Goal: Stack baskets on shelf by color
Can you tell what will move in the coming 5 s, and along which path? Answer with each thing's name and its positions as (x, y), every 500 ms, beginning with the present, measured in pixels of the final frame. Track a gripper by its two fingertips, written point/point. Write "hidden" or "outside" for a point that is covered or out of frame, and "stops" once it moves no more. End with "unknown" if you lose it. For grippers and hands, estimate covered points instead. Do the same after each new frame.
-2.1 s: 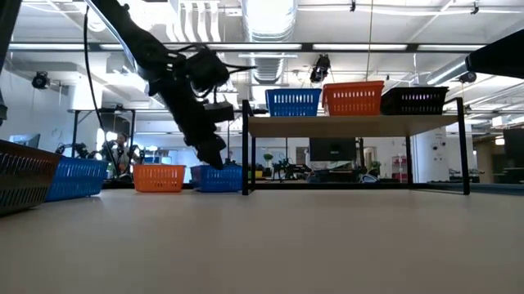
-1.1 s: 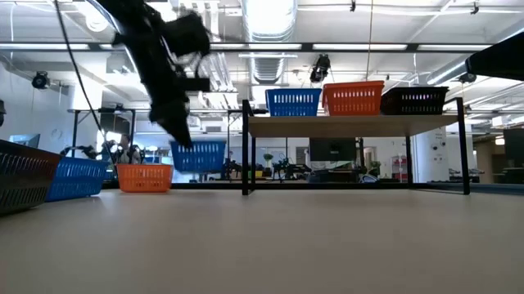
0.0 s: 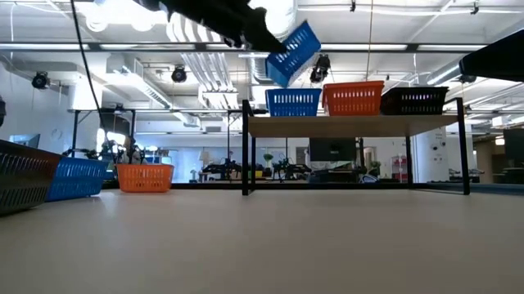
blue plastic basket: (293, 54) (294, 79) (292, 96) (292, 96) (292, 96) (292, 96) (292, 96) (292, 96) (292, 96) (292, 96) hidden
blue plastic basket: (65, 178) (65, 178) (65, 178) (65, 178) (65, 178) (65, 178) (63, 172) (59, 164) (68, 177) (73, 164) (166, 105)
robot's left gripper: (283, 51)/(283, 51) (284, 67)/(286, 68) (273, 47)/(276, 48) (168, 55)/(161, 53) (11, 108)/outside (46, 139)/(42, 144) (21, 151)/(11, 153) (25, 164)/(4, 168) (31, 159)/(11, 167) (37, 170)/(36, 170) (134, 64)/(134, 64)
robot's right gripper: (466, 98)/(465, 99) (466, 98)/(465, 99) (466, 100)/(466, 101) (469, 105)/(468, 106) (469, 108)/(468, 108) (461, 111)/(460, 111) (461, 111)/(460, 112) (461, 111)/(460, 112) (461, 111)/(460, 112) (522, 29)/(519, 30) outside

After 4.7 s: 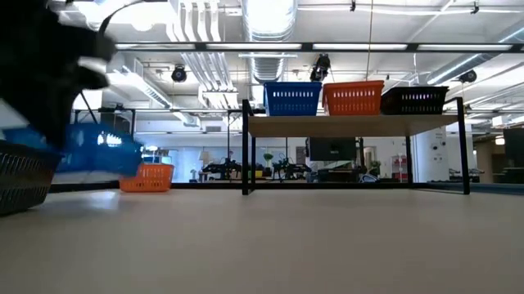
blue plastic basket: (78, 151) (225, 73) (289, 125) (353, 176) (353, 176) (353, 176) (353, 176) (353, 176) (361, 176) (375, 172) (388, 167)
black plastic basket: (20, 176) (22, 177) (22, 177) (22, 177) (22, 177) (26, 178) (141, 178) (174, 179) (195, 176) (206, 178) (217, 179)
robot's left gripper: (64, 143)/(64, 143) (196, 50)/(196, 50) (333, 109)/(333, 109) (291, 76)/(272, 66) (51, 86)/(15, 74) outside (62, 180)/(58, 179) (84, 163)/(80, 162) (112, 162)/(111, 162) (180, 141)/(182, 142) (176, 120)/(177, 120)
robot's right gripper: outside outside outside outside outside outside outside (265, 57)/(262, 64) (260, 107)/(256, 107) (273, 132)/(268, 132) (228, 161)/(225, 160)

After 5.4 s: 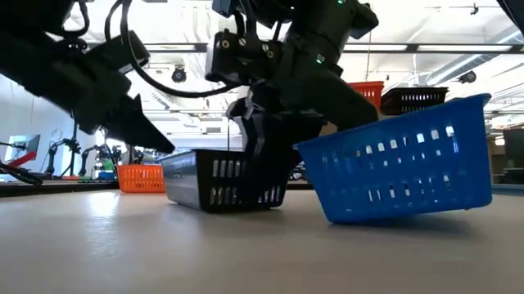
blue plastic basket: (399, 163) (424, 176) stops
black plastic basket: (226, 180) (295, 75) (403, 10) (404, 48) (407, 71) (410, 81) (411, 85) (410, 90) (410, 99) stops
robot's left gripper: (171, 148)/(172, 148) (170, 173)/(171, 174) (175, 179)/(176, 180) (176, 178)/(177, 179) (176, 178)/(177, 179) (177, 178)/(178, 178) stops
robot's right gripper: (234, 201)/(230, 197) (311, 102)/(311, 102) (414, 39)/(414, 39) (414, 70)/(414, 70) (414, 95)/(414, 95) (418, 98)/(415, 97) (420, 92)/(415, 89) (413, 88)/(411, 86) (399, 86)/(400, 87) (358, 76)/(357, 79) (368, 93)/(368, 93)

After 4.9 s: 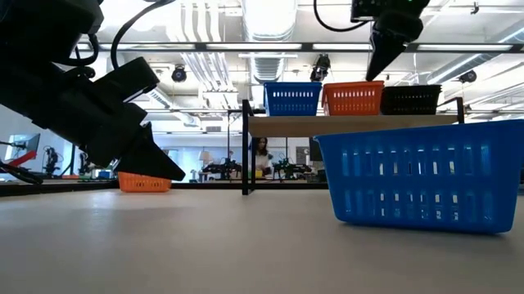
blue plastic basket: (424, 176) (424, 176) (424, 176) (424, 176) (424, 176) (424, 176) (423, 176) (416, 175) (351, 86) (299, 21) (295, 51)
robot's left gripper: (180, 175)/(181, 176) (180, 175)/(181, 176) (183, 162)/(184, 163) (177, 56)/(177, 55) (165, 113)/(166, 113) (225, 70)/(206, 62) (370, 100)/(363, 97) (363, 160)/(363, 164) outside (287, 21)/(287, 21) (283, 56)/(283, 56)
robot's right gripper: (367, 92)/(367, 92) (373, 94)/(373, 93) (344, 77)/(344, 77) (426, 71)/(423, 72) (506, 116)/(499, 116) outside outside outside outside outside outside/(522, 49)

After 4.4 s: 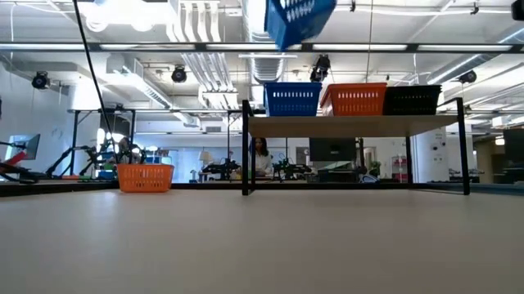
blue plastic basket: (300, 15) (296, 45) (292, 69) (292, 76) (292, 92) stops
robot's left gripper: outside (282, 52)/(282, 52) (285, 63)/(285, 63) (283, 65)/(284, 66) (285, 67)/(287, 67) (284, 85)/(286, 90) (289, 73)/(293, 75) (290, 78)/(294, 78) (287, 74)/(292, 75) (286, 84)/(286, 84) (291, 76)/(291, 76)
robot's right gripper: outside outside/(522, 49) outside/(522, 50) outside/(522, 50) outside/(522, 51) outside/(522, 55) outside/(522, 60) stops

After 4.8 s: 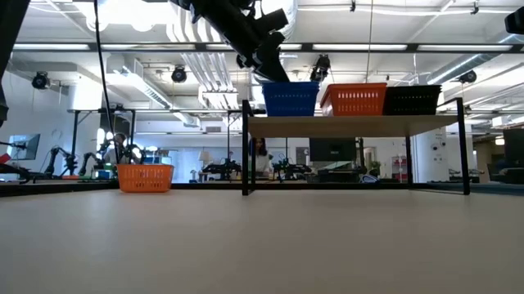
orange plastic basket: (145, 178) (145, 178) (145, 178) (139, 176) (130, 174) (120, 171) (285, 151) (449, 132) (456, 160) (460, 176) (460, 176)
robot's left gripper: (286, 84)/(286, 84) (303, 48)/(303, 48) (238, 77)/(238, 77) (151, 129)/(151, 131) (148, 160)/(148, 168) (110, 163)/(110, 163) (170, 88)/(170, 88) (427, 132)/(427, 132) (431, 97)/(443, 88) (274, 98)/(280, 95) (240, 104)/(243, 89)
robot's right gripper: outside/(522, 59) outside/(522, 58) outside outside outside outside outside outside outside (466, 114)/(456, 125) (410, 154)/(419, 161)

